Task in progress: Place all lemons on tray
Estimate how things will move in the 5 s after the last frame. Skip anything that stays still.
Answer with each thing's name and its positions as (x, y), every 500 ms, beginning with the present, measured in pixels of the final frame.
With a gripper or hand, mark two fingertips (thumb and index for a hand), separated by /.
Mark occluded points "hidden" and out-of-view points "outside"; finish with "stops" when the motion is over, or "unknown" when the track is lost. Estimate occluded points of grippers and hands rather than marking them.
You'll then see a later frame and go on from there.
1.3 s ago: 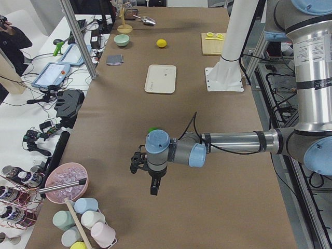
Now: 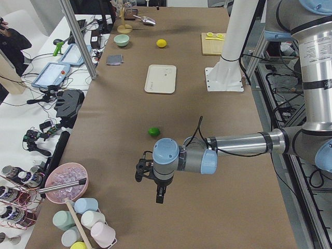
yellow lemon: (161, 43) (161, 43) (161, 43) (161, 43) (161, 43) (161, 43) (161, 43) (161, 43) (160, 46) (158, 51) (156, 57)
green lime: (154, 132) (154, 132) (154, 132) (154, 132) (154, 132) (154, 132) (154, 132) (154, 132) (154, 127) (153, 118) (153, 109)
robot's left gripper: (160, 199)/(163, 179) (158, 194)/(161, 175) (156, 193)/(160, 174) (143, 175)/(147, 158) (139, 140)/(142, 125) (145, 131)/(147, 118) (149, 134)/(152, 122) (152, 138)/(154, 126) (153, 138)/(154, 127) (155, 133)/(156, 126) (152, 116)/(153, 110)
robot's right gripper: (159, 9)/(160, 6) (156, 18)/(157, 15) (155, 30)/(156, 26) (157, 37)/(157, 33) (159, 41)/(159, 36) (161, 44)/(161, 39) (163, 45)/(163, 40) (163, 45)/(163, 42) (159, 46)/(159, 43) (157, 49)/(157, 47) (158, 57)/(157, 55)

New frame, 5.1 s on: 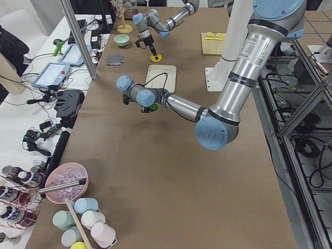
yellow lemon: (156, 58) (160, 64) (161, 65) stops
green lime: (153, 107) (156, 93) (158, 87) (161, 81) (161, 82) hidden hidden hidden hidden (161, 82) (161, 82)
hand on the right: outside outside outside outside (0, 25)/(4, 27) (2, 22)/(7, 24) (4, 22)/(9, 24) (16, 23)/(21, 24) (37, 27)/(41, 26) (58, 31)/(61, 28) (64, 27)/(68, 24)
robot's left gripper: (152, 112)/(153, 105) (155, 97)/(157, 90) (160, 88)/(162, 82) (160, 84)/(162, 78) (157, 87)/(161, 76) (141, 97)/(144, 85) (131, 107)/(133, 96) (132, 129)/(136, 119) (138, 159)/(140, 145) (148, 180)/(149, 162) (148, 180)/(149, 162)
robot's right gripper: (158, 59)/(157, 57) (163, 65)/(162, 63) (164, 66)/(163, 64) (158, 61)/(157, 58) (149, 47)/(150, 45) (156, 36)/(157, 34) (162, 28)/(162, 26) (160, 18)/(160, 14) (159, 11)/(161, 7) stops

